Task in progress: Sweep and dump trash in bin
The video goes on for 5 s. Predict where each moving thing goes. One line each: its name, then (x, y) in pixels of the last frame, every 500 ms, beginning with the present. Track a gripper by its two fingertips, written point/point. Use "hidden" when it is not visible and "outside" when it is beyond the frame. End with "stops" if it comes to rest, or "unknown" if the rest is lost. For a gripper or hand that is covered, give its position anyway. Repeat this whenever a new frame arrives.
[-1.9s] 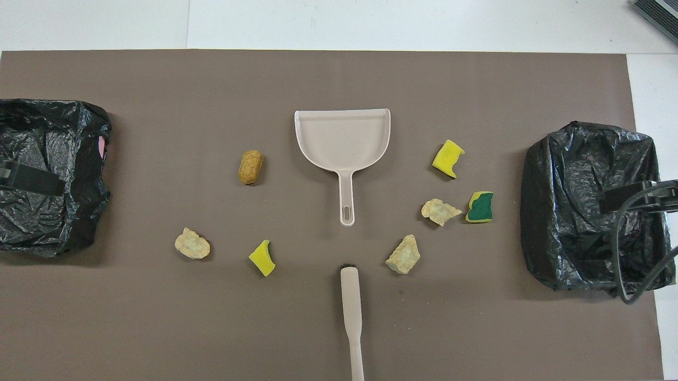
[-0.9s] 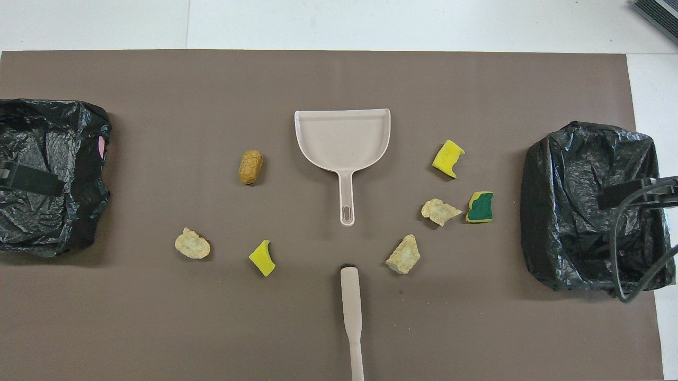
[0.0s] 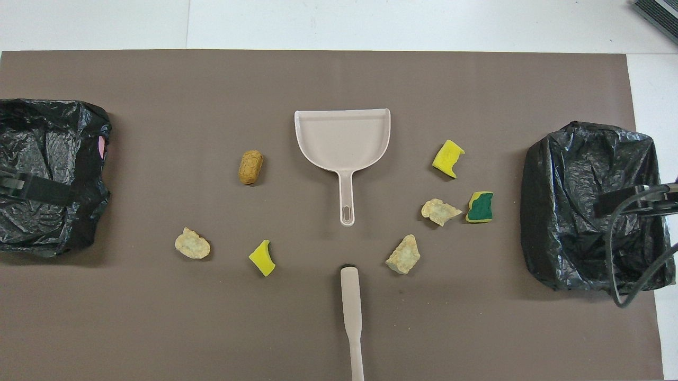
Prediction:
beige dustpan: (343, 150) (343, 150) (343, 150) (343, 150) (343, 150) (343, 150) (343, 150) (351, 146) (375, 122) (393, 136) (387, 177)
beige hand brush: (353, 326) (353, 326) (353, 326) (353, 326) (353, 326) (353, 326) (353, 326) (353, 326) (348, 326) (310, 287) (244, 251)
robot's left gripper: (69, 198)/(6, 187) (78, 211)/(16, 201) (177, 248)/(120, 240) (279, 301)/(228, 293) (337, 335)/(289, 329) (366, 355)/(322, 350) (373, 368)/(330, 363) (370, 367)/(333, 364) (355, 363)/(343, 362) (319, 320)/(307, 321) (253, 274)/(241, 276)
robot's right gripper: (658, 209)/(598, 211) (573, 183)/(522, 186) (491, 165)/(446, 165) (414, 187)/(372, 183) (374, 199)/(335, 192) (363, 204)/(325, 200) (359, 201)/(337, 199) (357, 195)/(343, 194) (404, 173)/(390, 176) (453, 173)/(443, 183) (455, 186)/(451, 200)

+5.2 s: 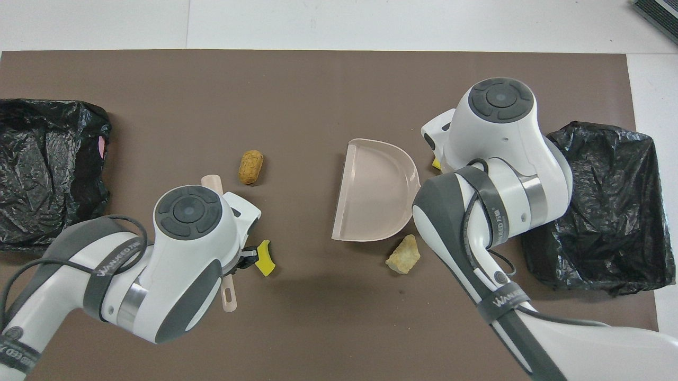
beige dustpan: (383, 193) (369, 204) (363, 210) (354, 224) (348, 243) (348, 243) (347, 243) (347, 243) (347, 236) (340, 234) (333, 233)
beige hand brush: (219, 239) (170, 261) (155, 273) (158, 282) (187, 288) (245, 285) (304, 292) (308, 264) (251, 217) (214, 174) (216, 175)
pale bread piece with striped crust: hidden (192, 244) (192, 244) (192, 244) (207, 244) (258, 244) (315, 248) hidden (317, 238) (310, 234) (303, 232)
yellow sponge scrap: (262, 258) (262, 258) (262, 258) (262, 258) (267, 259) (283, 261) (326, 271) (328, 270) (326, 266) (319, 262) (311, 261)
robot's left gripper: (231, 268)/(219, 271) (182, 285)/(170, 290) (165, 304)/(153, 310) (174, 311)/(162, 316) (203, 315)/(191, 320) (264, 310)/(253, 313) (316, 321)/(304, 322) (321, 293)/(309, 294) (254, 245)/(243, 245) (202, 197)/(191, 194) (201, 204)/(192, 199)
robot's right gripper: (450, 193)/(448, 207) (431, 200)/(430, 215) (429, 208)/(428, 222) (416, 227)/(415, 241) (408, 244)/(406, 258) (408, 243)/(406, 257) (409, 243)/(407, 257) (409, 243)/(407, 257) (409, 244)/(406, 258) (398, 241)/(395, 254) (394, 243)/(391, 256)

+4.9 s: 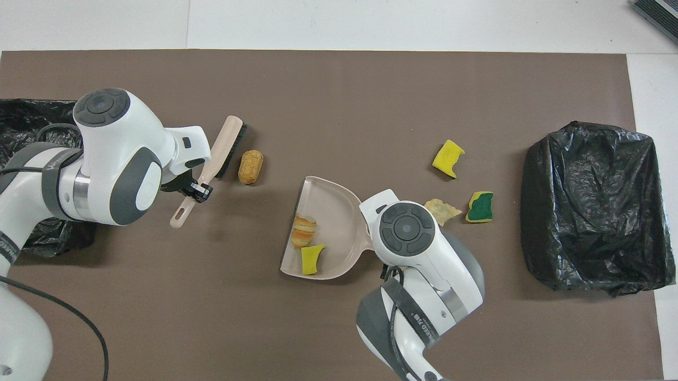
beige dustpan: (333, 232) (332, 236) (331, 243) (331, 243) (342, 237) (354, 229) (397, 207) (508, 166) (623, 180) (640, 183) (658, 186)
beige hand brush: (212, 168) (226, 194) (246, 215) (282, 258) (279, 263) (278, 270) (288, 289) (316, 333) stops
brown oblong nugget: (250, 167) (263, 175) (283, 196) (322, 217) (332, 211) (344, 202) (387, 178) (501, 133) (614, 147) (634, 149) (646, 155)
pale bread piece with striped crust: (303, 231) (303, 236) (302, 243) (312, 246) (322, 239) (333, 230) (373, 208) (481, 166) (593, 179) (612, 183) (628, 189)
yellow sponge scrap: (311, 259) (310, 264) (309, 272) (315, 275) (323, 269) (332, 260) (371, 238) (477, 198) (589, 213) (609, 216) (631, 217)
robot's left gripper: (200, 198)/(191, 194) (217, 224)/(208, 219) (244, 263)/(235, 258) (277, 286)/(267, 282) (288, 291)/(276, 290) (283, 300)/(271, 301) (301, 338)/(289, 339) (326, 372)/(314, 374) (328, 368)/(317, 371) (323, 368)/(312, 369) (330, 349)/(297, 348)
robot's right gripper: (394, 242)/(391, 256) (395, 251)/(391, 264) (394, 256)/(390, 270) (394, 256)/(391, 270) (395, 255)/(391, 269) (416, 242)/(412, 256) (483, 211)/(477, 225) (596, 195)/(590, 210) outside outside outside

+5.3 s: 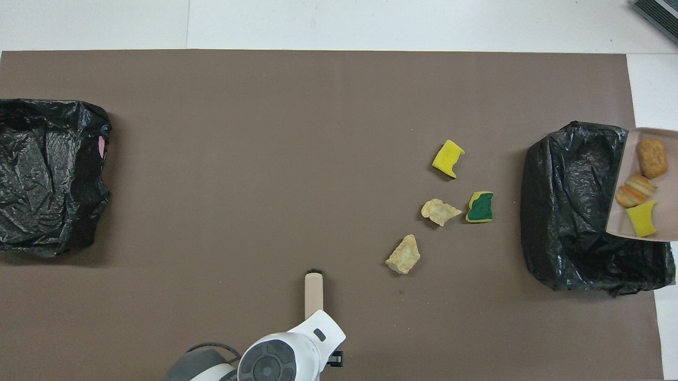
beige dustpan: (667, 187) (668, 178) (670, 178) (671, 163) (655, 151) (622, 139) (543, 136) (417, 147) (337, 158) (314, 157) (309, 156)
brown oblong nugget: (651, 158) (620, 160) (607, 157) (607, 157) (607, 157) hidden hidden (607, 157) stops
pale bread piece with striped crust: (636, 192) (598, 184) (595, 183) (595, 183) (595, 183) (595, 183) hidden (595, 183) stops
yellow sponge scrap: (642, 218) (638, 208) (641, 210) (623, 194) (626, 195) (626, 195) hidden (626, 195) stops
robot's left gripper: (322, 323)/(280, 320) (249, 253)/(200, 249) (172, 194)/(117, 190) (122, 199)/(62, 192) (99, 201)/(37, 195) (87, 199)/(25, 195) stops
robot's right gripper: outside outside outside outside outside (666, 182)/(647, 195) (514, 190)/(497, 198) (406, 200)/(390, 202) (325, 208)/(310, 207) (308, 206)/(294, 204) (309, 207)/(295, 206)

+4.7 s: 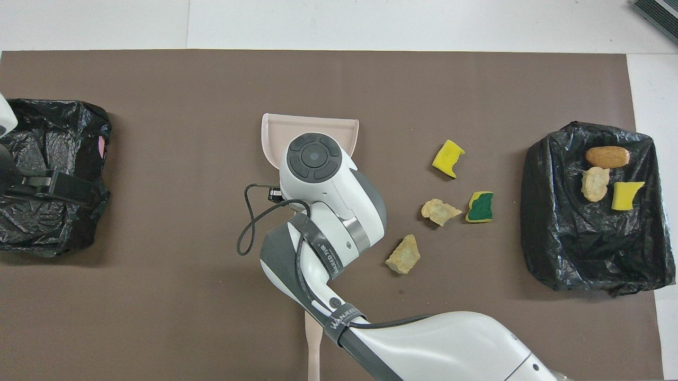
beige hand brush: (314, 331) (314, 331) (314, 331) (314, 331) (314, 331) (314, 331) (314, 331) (314, 331) (314, 331) (312, 330) (329, 318)
robot's right gripper: (308, 206)/(294, 204) (314, 206)/(290, 204) (337, 224)/(291, 222) (351, 309)/(299, 309) (338, 361)/(293, 358) (338, 374)/(296, 370) (330, 376)/(302, 372) (325, 377)/(304, 375) (324, 377)/(304, 375) (313, 370)/(302, 368) (314, 364)/(302, 362)

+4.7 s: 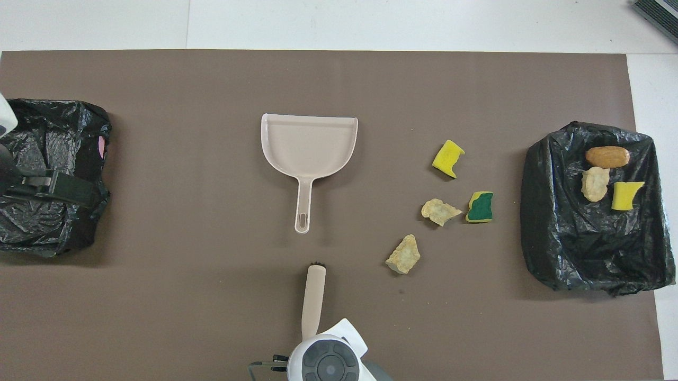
beige hand brush: (309, 328) (344, 311) (394, 286) (448, 254) (487, 226) (490, 206) (482, 219) (469, 218) (466, 200) (467, 189) (466, 211)
notched yellow sponge scrap: (448, 158) (448, 158) (448, 158) (448, 158) (448, 158) (448, 158) (446, 160) (431, 168) (426, 158) (428, 145) (429, 160)
pale ragged bread piece: (440, 212) (440, 212) (440, 212) (440, 212) (440, 212) (440, 212) (439, 212) (423, 209) (415, 207) stops
green and yellow sponge scrap: (480, 207) (480, 207) (480, 207) hidden hidden (480, 207) (467, 219) (446, 225) (435, 228) hidden hidden
robot's left gripper: (87, 199)/(25, 195) (87, 199)/(25, 195) (87, 199)/(25, 195) (87, 199)/(25, 195) (87, 199)/(25, 195) (87, 199)/(25, 195) (87, 199)/(25, 195) (92, 200)/(30, 195) (178, 187)/(121, 182) (294, 194)/(249, 192) (318, 192)/(278, 190)
robot's right gripper: (309, 368)/(297, 367) (328, 361)/(316, 358) (396, 329)/(382, 327) (487, 281)/(473, 283) (529, 244)/(516, 249) (528, 225)/(516, 230) (496, 246)/(485, 250) (469, 254)/(457, 257) (494, 221)/(482, 226) (479, 207)/(468, 212) (490, 255)/(479, 260)

